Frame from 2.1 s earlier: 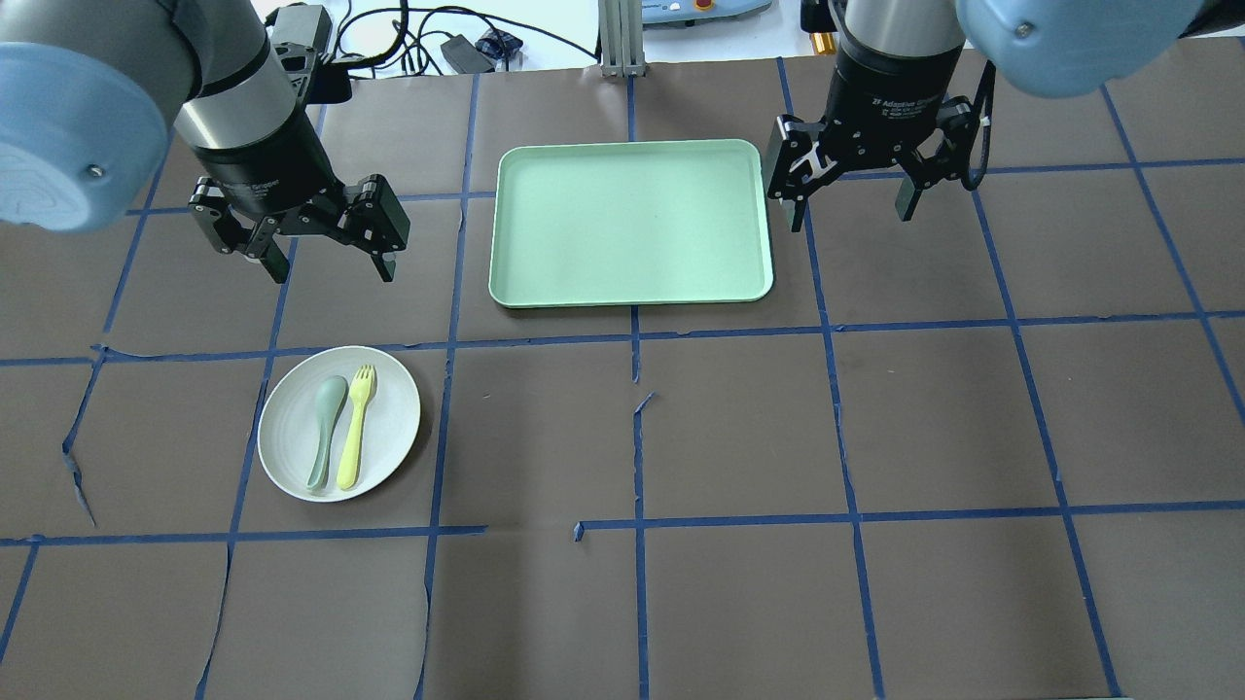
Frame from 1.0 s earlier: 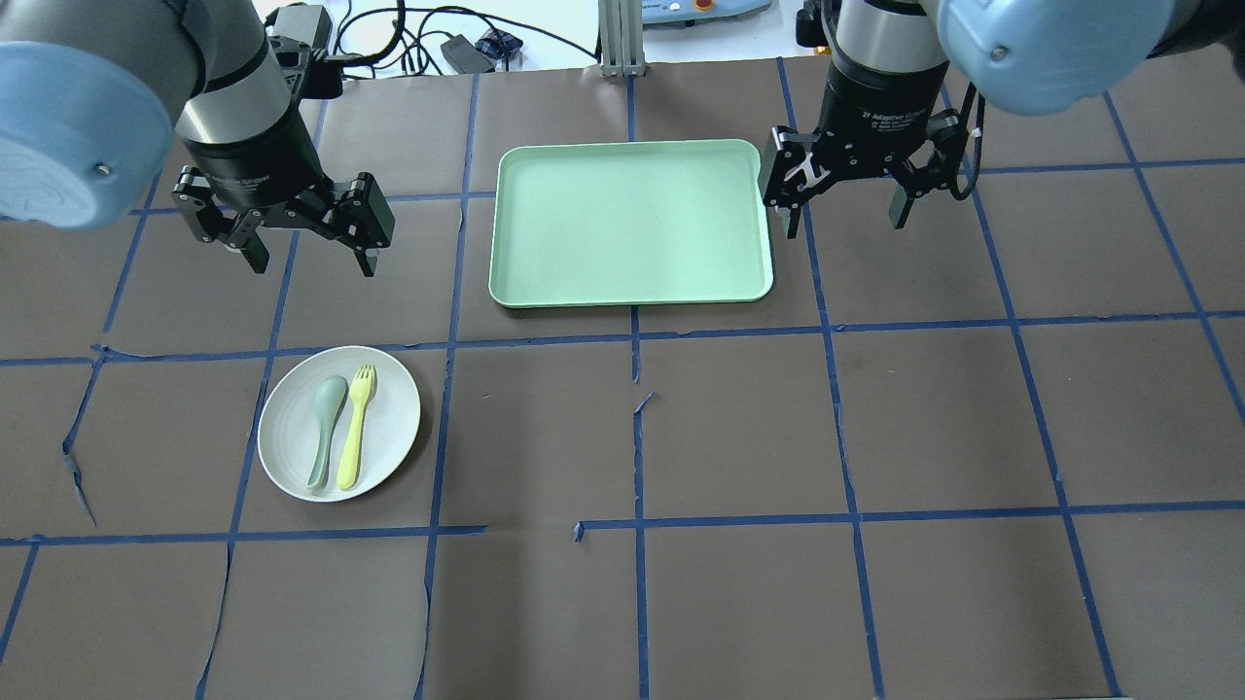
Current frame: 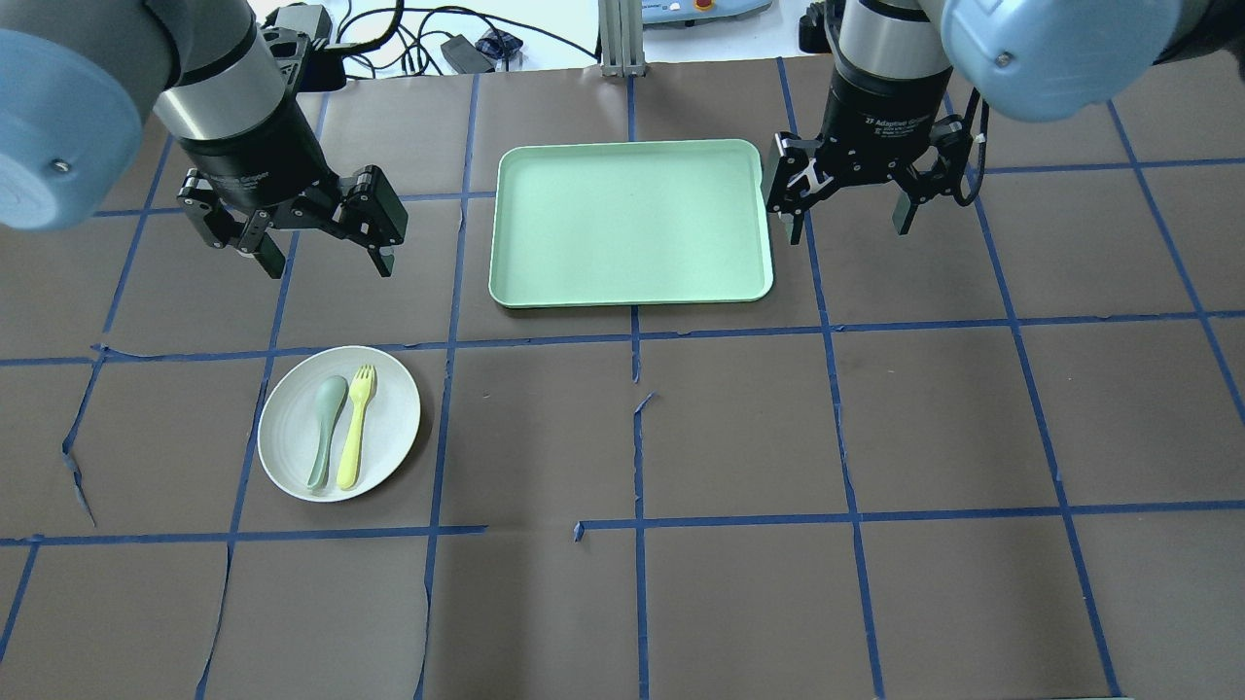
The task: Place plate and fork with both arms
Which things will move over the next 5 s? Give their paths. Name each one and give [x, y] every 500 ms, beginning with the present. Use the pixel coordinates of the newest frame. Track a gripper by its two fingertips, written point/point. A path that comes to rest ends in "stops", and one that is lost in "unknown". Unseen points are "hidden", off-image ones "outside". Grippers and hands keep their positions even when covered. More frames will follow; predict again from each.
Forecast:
white round plate: [339, 424] [339, 424] [339, 424] [339, 424] [339, 424] [339, 424] [339, 424] [339, 424] [337, 425] [332, 421] [327, 394]
yellow fork: [356, 426] [356, 426] [356, 426] [356, 426] [356, 426] [356, 426] [356, 426] [356, 426] [354, 427] [349, 425] [342, 400]
pale green spoon: [325, 428] [325, 428] [325, 428] [325, 428] [325, 428] [325, 428] [325, 428] [325, 428] [323, 429] [318, 424] [311, 397]
robot's left gripper: [286, 271]/[386, 269] [285, 271]/[385, 268] [284, 281]/[384, 278] [220, 283]/[315, 273] [156, 340]/[240, 324] [186, 391]/[261, 377] [219, 429]/[285, 417] [215, 453]/[271, 443] [242, 458]/[278, 451] [262, 452]/[268, 451] [251, 412]/[255, 412]
robot's right gripper: [797, 237]/[895, 229] [798, 231]/[897, 222] [799, 240]/[897, 232] [800, 245]/[897, 236] [797, 248]/[894, 239] [795, 256]/[890, 247] [796, 276]/[889, 267] stops

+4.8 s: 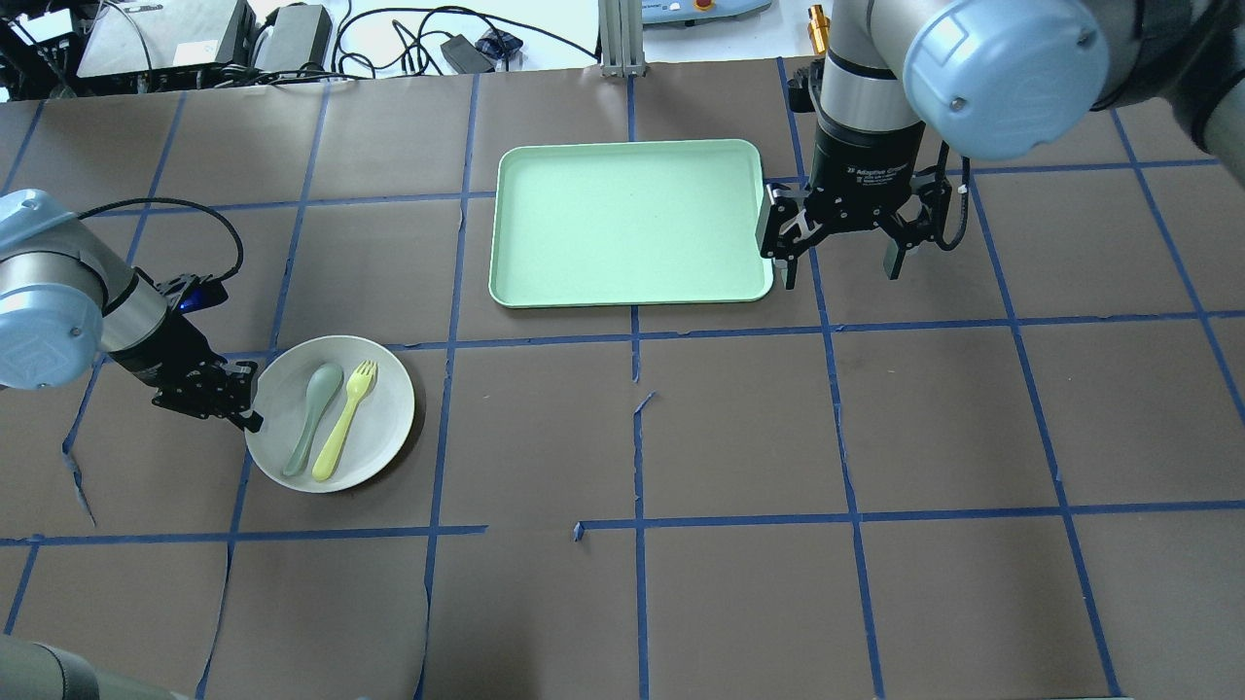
white round plate: [329, 414] [337, 344] [425, 246] [551, 195] [610, 209] [637, 221] stops
yellow fork: [344, 420] [353, 352] [438, 251] [559, 200] [617, 215] [644, 227] stops
pale green spoon: [313, 416] [322, 351] [409, 255] [536, 206] [593, 220] [621, 232] stops
robot's left gripper: [256, 430]/[260, 429] [249, 371]/[253, 370] [348, 282]/[351, 280] [483, 229]/[486, 227] [553, 233]/[556, 232] [571, 252]/[579, 247] [525, 234]/[570, 214] [383, 224]/[455, 216] [310, 233]/[393, 229] [311, 258]/[394, 254] [317, 269]/[399, 266]
robot's right gripper: [793, 282]/[886, 274] [795, 282]/[888, 273] [798, 279]/[892, 270] [800, 281]/[894, 272] [797, 281]/[891, 272] [795, 278]/[889, 269] [778, 226]/[869, 221] [737, 188]/[816, 189] [684, 188]/[735, 188] [653, 200]/[692, 201] [643, 225]/[680, 226]

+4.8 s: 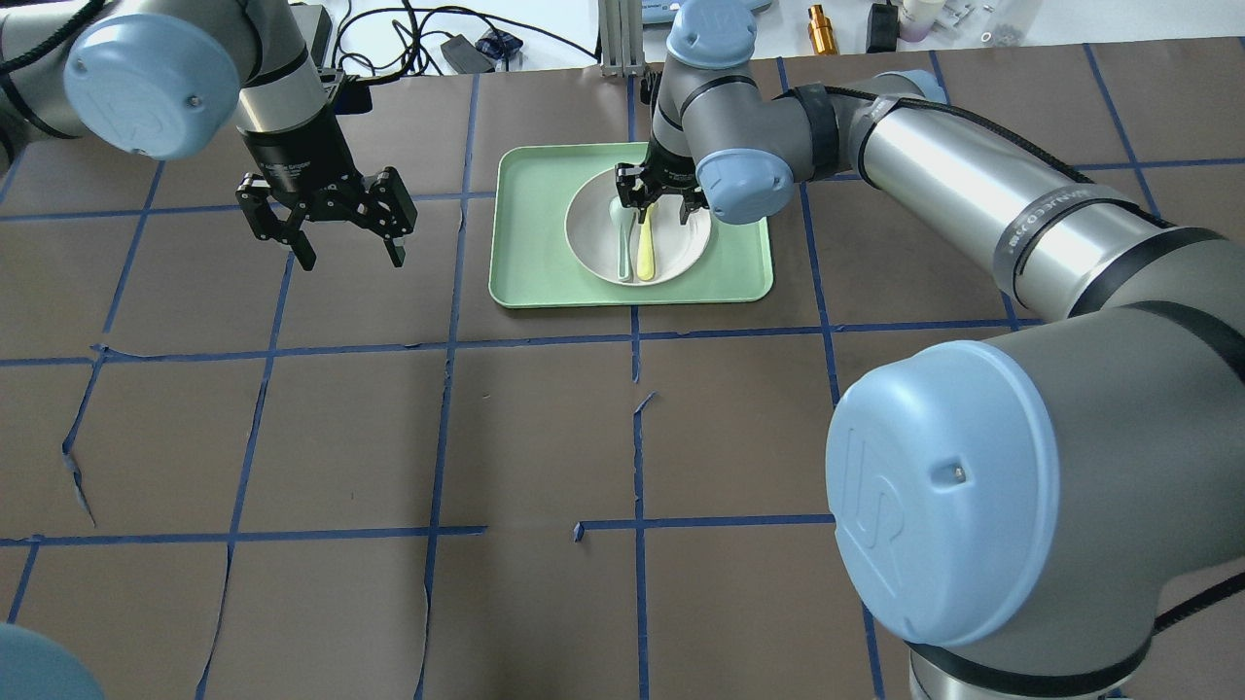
yellow fork: [646, 229] [646, 229] [649, 229] [653, 229] [675, 216] [696, 202] [716, 200] [733, 213] [745, 220] stops
robot's right gripper: [645, 217]/[684, 218] [641, 234]/[676, 235] [638, 240]/[672, 240] [648, 243]/[662, 243] [654, 229]/[661, 229] [700, 202]/[707, 202] [720, 221]/[727, 220] [734, 226]/[741, 225] [713, 216]/[765, 209] [714, 216]/[788, 209] [804, 221]/[899, 210]

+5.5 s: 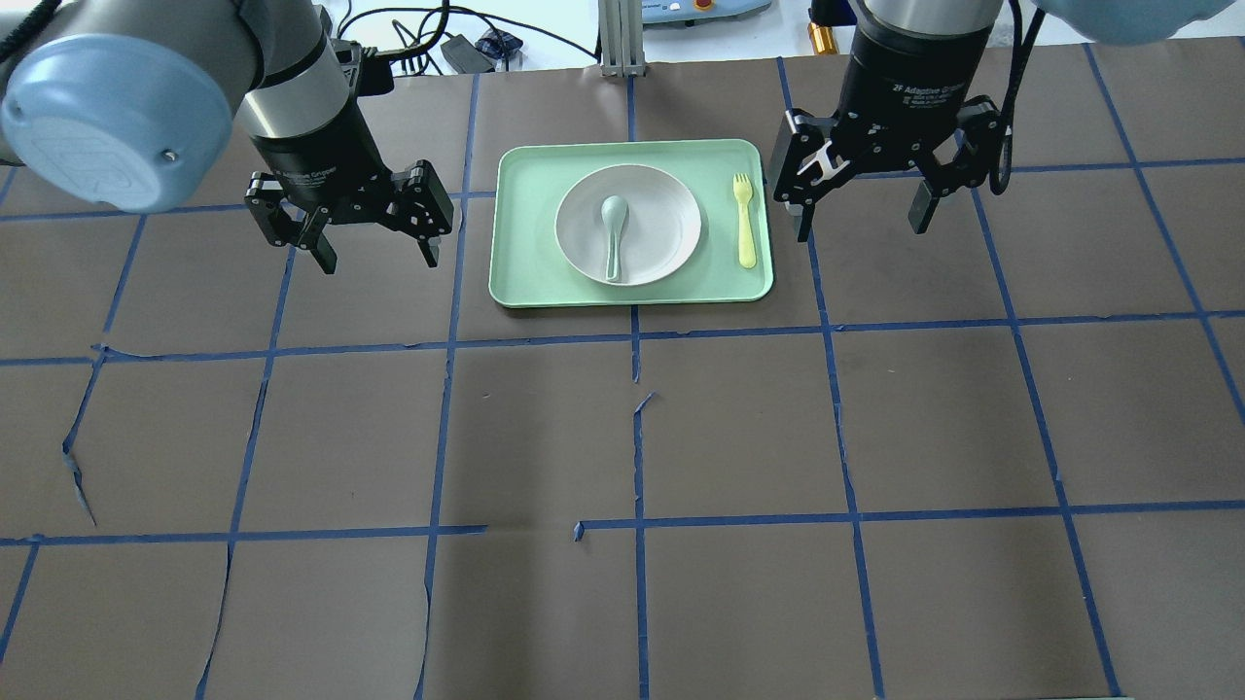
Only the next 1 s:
robot's left gripper: [338, 268]/[431, 261] [338, 260]/[432, 253] [325, 240]/[421, 233]
robot's right gripper: [803, 236]/[910, 229] [788, 230]/[892, 222] [785, 215]/[886, 208]

